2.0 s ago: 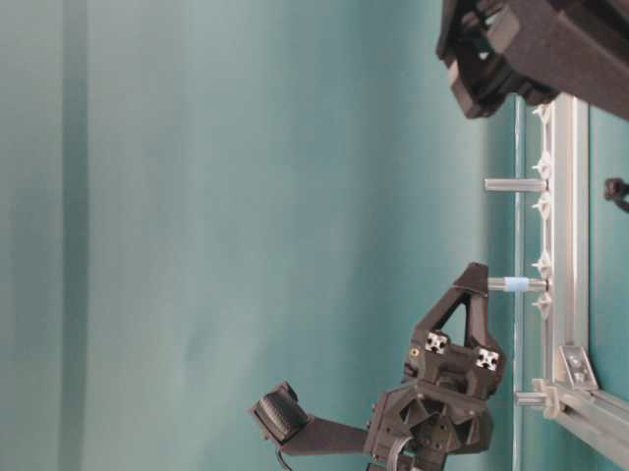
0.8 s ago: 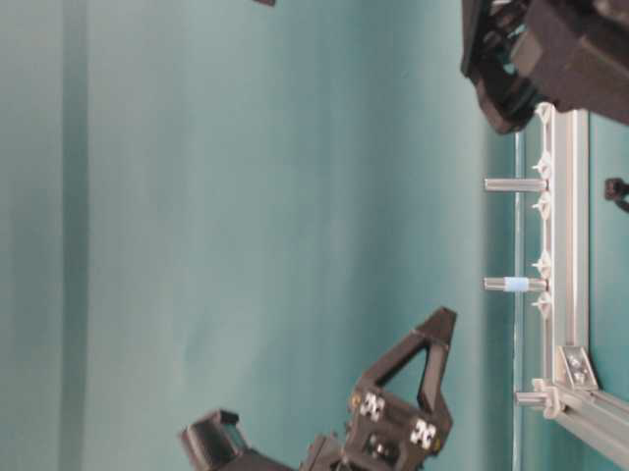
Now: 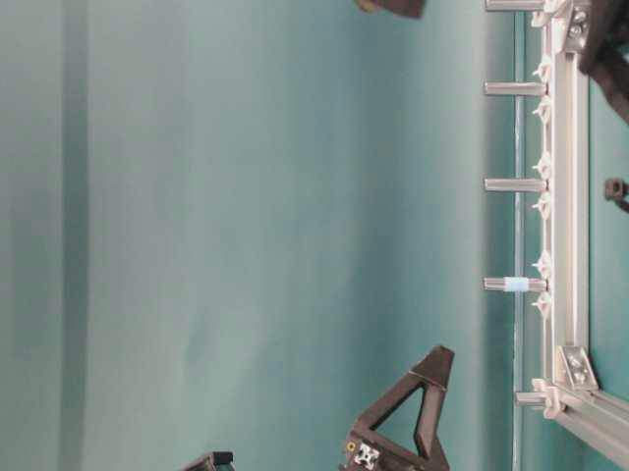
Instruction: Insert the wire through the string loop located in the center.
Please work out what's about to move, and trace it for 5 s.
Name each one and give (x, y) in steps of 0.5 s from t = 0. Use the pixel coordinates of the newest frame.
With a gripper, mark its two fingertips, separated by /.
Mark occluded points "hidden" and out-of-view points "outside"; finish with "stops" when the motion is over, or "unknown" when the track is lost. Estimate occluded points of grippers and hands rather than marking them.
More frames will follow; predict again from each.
left gripper: (447, 348)/(445, 347) (456, 352)/(454, 351) (457, 352)/(455, 351) (458, 353)/(456, 352) (461, 354)/(458, 353) (465, 356)/(461, 354) (469, 359)/(463, 356) (472, 360)/(465, 357) (474, 361)/(467, 358) (476, 362)/(469, 359) (479, 364)/(471, 360)

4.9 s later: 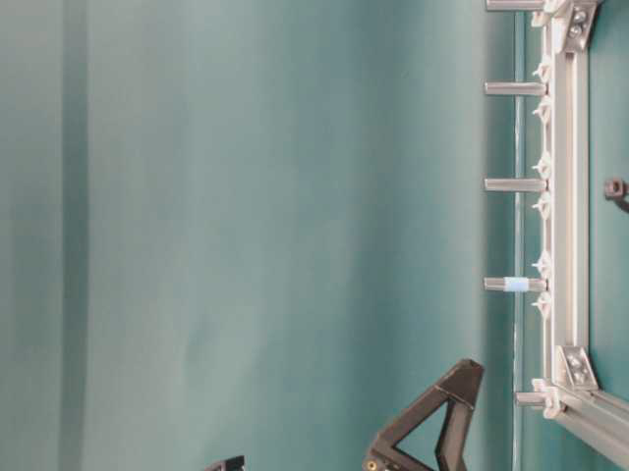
left gripper: (479, 364)/(471, 360) (482, 366)/(474, 362) (482, 366)/(474, 362) (489, 369)/(479, 364) (503, 376)/(491, 370) (534, 391)/(516, 380) (570, 410)/(542, 389) (576, 413)/(542, 387) (608, 356)/(575, 332) outside outside

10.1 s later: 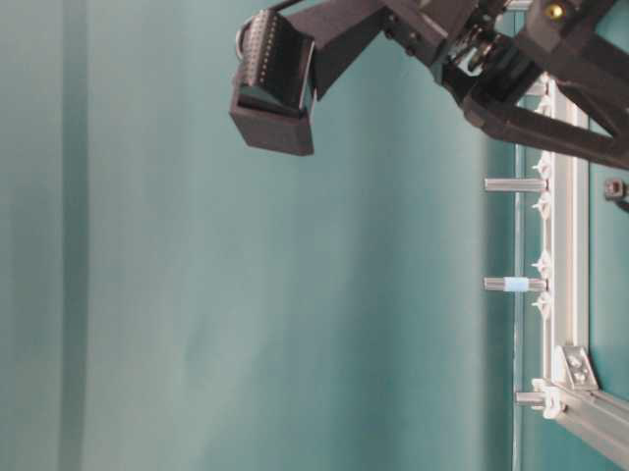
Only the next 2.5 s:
right gripper: outside outside outside (622, 154)/(627, 126) (548, 111)/(549, 96) (456, 59)/(449, 59)

